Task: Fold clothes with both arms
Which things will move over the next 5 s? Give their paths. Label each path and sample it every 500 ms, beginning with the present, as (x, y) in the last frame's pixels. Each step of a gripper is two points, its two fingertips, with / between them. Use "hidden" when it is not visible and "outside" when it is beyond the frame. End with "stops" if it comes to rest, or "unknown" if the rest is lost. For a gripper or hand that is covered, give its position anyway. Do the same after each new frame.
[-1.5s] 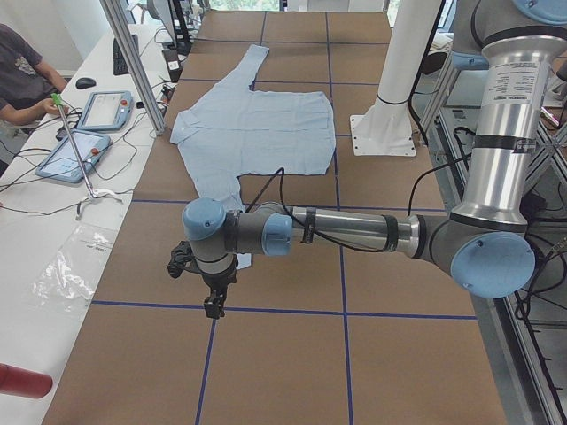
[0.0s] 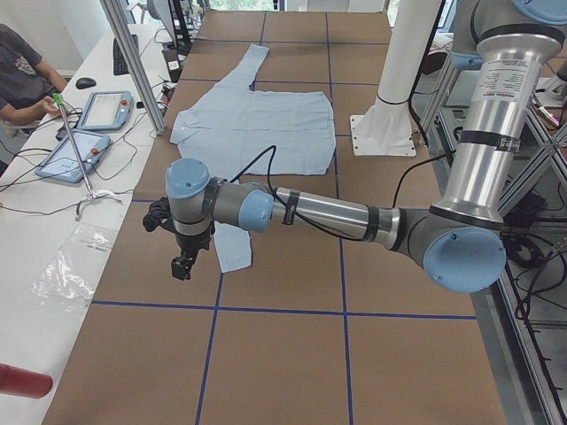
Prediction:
robot's left gripper: (185, 275)/(204, 249) (181, 271)/(202, 247) (181, 271)/(202, 246) (182, 268)/(203, 243) stops
robot's right gripper: (275, 14)/(275, 7) (267, 25)/(264, 19) (262, 39)/(260, 31) (263, 44)/(261, 37) (262, 48)/(260, 41) (264, 52)/(261, 45) (265, 53)/(263, 48) (264, 53)/(262, 48) stops

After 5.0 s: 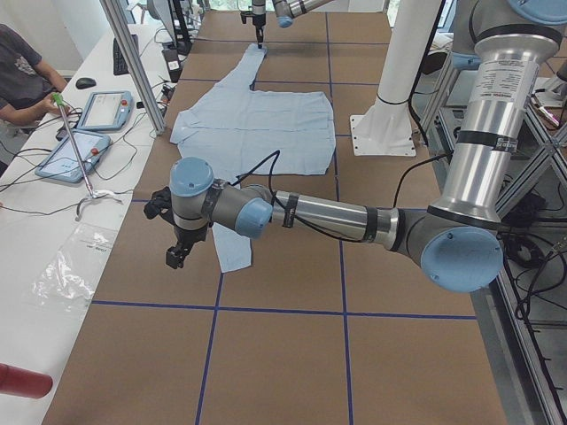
robot's left gripper: (180, 265)/(201, 241) (180, 264)/(201, 240) (180, 266)/(202, 242) (182, 268)/(203, 243) (184, 273)/(204, 248) (182, 288)/(203, 263) (181, 289)/(202, 264) (180, 287)/(201, 262) (181, 289)/(199, 263) (208, 275)/(216, 248) (241, 263)/(242, 238)
robot's right gripper: (261, 50)/(261, 49) (259, 49)/(259, 49) (253, 45)/(253, 45) (243, 51)/(243, 51) (238, 76)/(238, 76) (235, 104)/(235, 104) (235, 120)/(235, 120) (232, 138)/(232, 135) (236, 139)/(233, 128) (242, 123)/(240, 111) (247, 94)/(247, 82)

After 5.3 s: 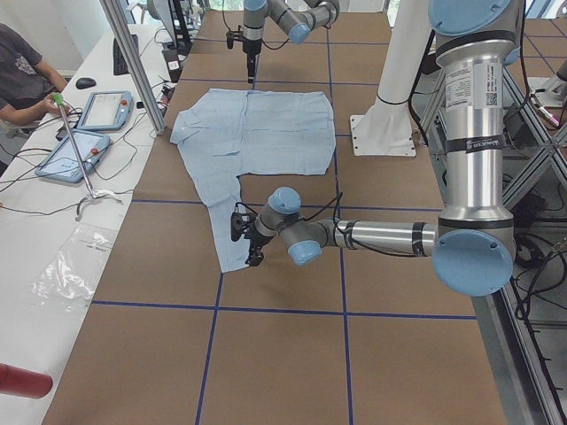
light blue long-sleeved shirt: (249, 144) (249, 144) (249, 144) (249, 144) (249, 144) (249, 144) (249, 143) (251, 138) (253, 135) stops
robot's left gripper: (247, 264)/(246, 241) (243, 271)/(242, 251) (241, 271)/(241, 255) (241, 270)/(241, 258) (241, 268)/(241, 261) (240, 257)/(240, 257) (237, 226)/(237, 226) (222, 161)/(222, 161) (216, 101)/(216, 101) (232, 88)/(232, 88) (243, 91)/(243, 91)
robot's right gripper: (252, 83)/(251, 72) (254, 81)/(253, 70) (254, 81)/(253, 70) (254, 81)/(253, 70) (254, 81)/(253, 70) (254, 81)/(254, 70) (256, 79)/(255, 68) (260, 67)/(258, 56) (265, 51)/(262, 41) (266, 45)/(263, 36) (266, 45)/(263, 36)

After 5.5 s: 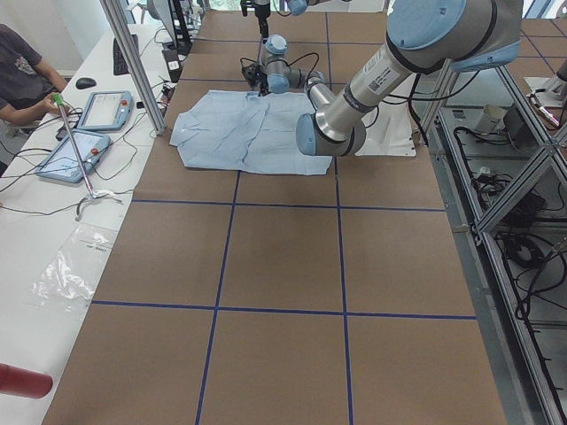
robot's left gripper: (260, 96)/(255, 88) (264, 100)/(256, 83) (272, 116)/(268, 98) (283, 130)/(281, 112) (289, 134)/(288, 115) (291, 134)/(289, 115) (291, 135)/(289, 117) (291, 136)/(289, 117) (290, 136)/(289, 117) (291, 137)/(289, 119) (308, 150)/(305, 133)
robot's right gripper: (266, 45)/(263, 36) (267, 44)/(264, 35) (275, 51)/(273, 43) (291, 67)/(290, 59) (310, 87)/(309, 78) (318, 96)/(316, 86) (319, 97)/(318, 90) (320, 98)/(319, 92) (321, 97)/(320, 94) (321, 95)/(321, 95) (320, 93)/(320, 93)

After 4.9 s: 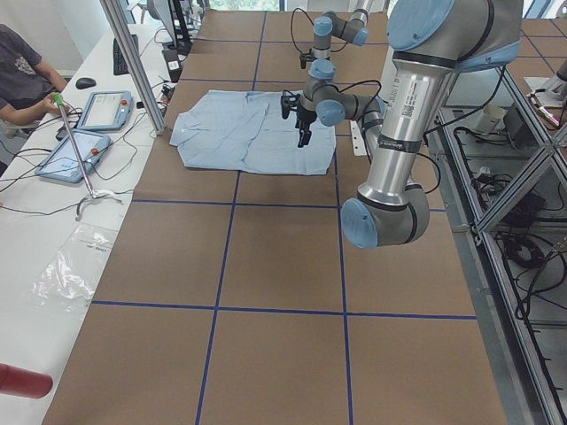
light blue long-sleeved shirt: (255, 133) (256, 132) (256, 132) (256, 132) (256, 132) (256, 132) (255, 131) (254, 131) (252, 130) (247, 130) (242, 130)
robot's left gripper: (301, 148)/(299, 130) (323, 159)/(320, 144) (322, 172)/(319, 159) (322, 175)/(319, 163) (322, 177)/(320, 166) (322, 177)/(320, 168) (322, 173)/(321, 171) (322, 168)/(322, 168) (309, 151)/(309, 151) (297, 151)/(297, 151) (297, 150)/(297, 150)
robot's right gripper: (321, 93)/(320, 93) (319, 91)/(319, 91) (317, 91)/(317, 91) (316, 90)/(316, 90) (316, 89)/(316, 89) (315, 88)/(315, 88) (312, 85)/(312, 85) (311, 84)/(311, 84) (308, 82)/(308, 81) (300, 72)/(300, 72) (297, 70)/(297, 70)

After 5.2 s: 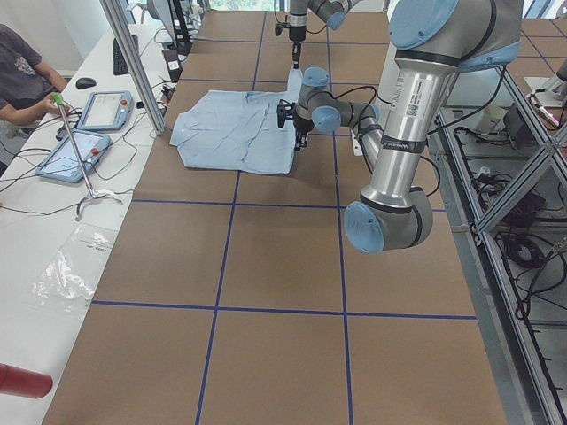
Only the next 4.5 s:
light blue long-sleeved shirt: (240, 130) (233, 130) (226, 128) (222, 128) stops
robot's left gripper: (296, 150)/(296, 150) (278, 144)/(278, 144) (239, 143)/(239, 143) (211, 140)/(211, 139) (202, 146)/(202, 146) (199, 157)/(199, 157) (197, 159)/(197, 159) (196, 164)/(196, 155) (198, 166)/(197, 147) (199, 164)/(198, 145)
robot's right gripper: (297, 70)/(297, 70) (283, 69)/(284, 69) (255, 63)/(255, 63) (232, 64)/(232, 64) (222, 70)/(222, 70) (218, 75)/(218, 75) (217, 76)/(217, 76) (216, 78)/(219, 75) (227, 85)/(233, 78) (247, 95)/(252, 88)

